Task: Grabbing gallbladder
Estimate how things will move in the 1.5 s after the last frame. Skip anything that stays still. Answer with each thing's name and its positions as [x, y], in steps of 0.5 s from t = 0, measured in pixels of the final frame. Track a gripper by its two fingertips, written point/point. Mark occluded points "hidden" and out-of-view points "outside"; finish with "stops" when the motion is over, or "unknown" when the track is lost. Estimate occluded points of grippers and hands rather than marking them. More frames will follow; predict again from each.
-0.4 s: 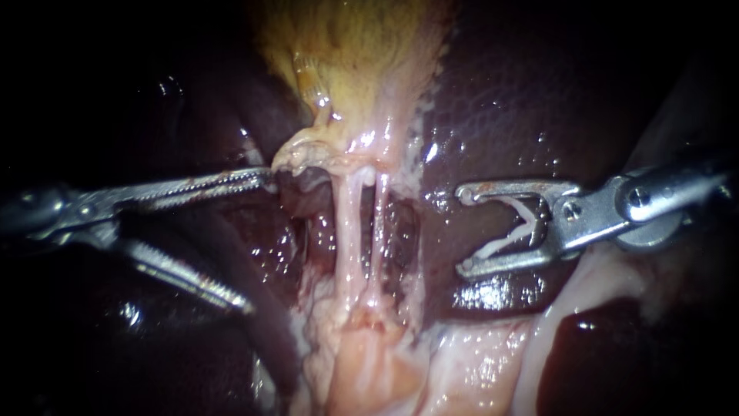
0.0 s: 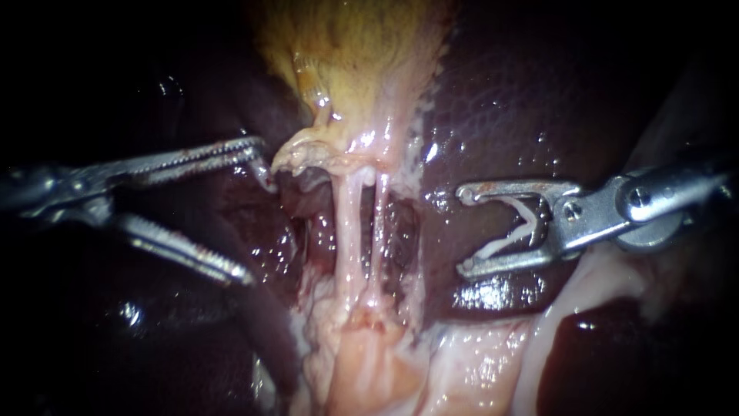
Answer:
left gripper: [261, 144]/[253, 281] [288, 90]/[294, 207] [311, 116]/[319, 182] [316, 124]/[324, 153]

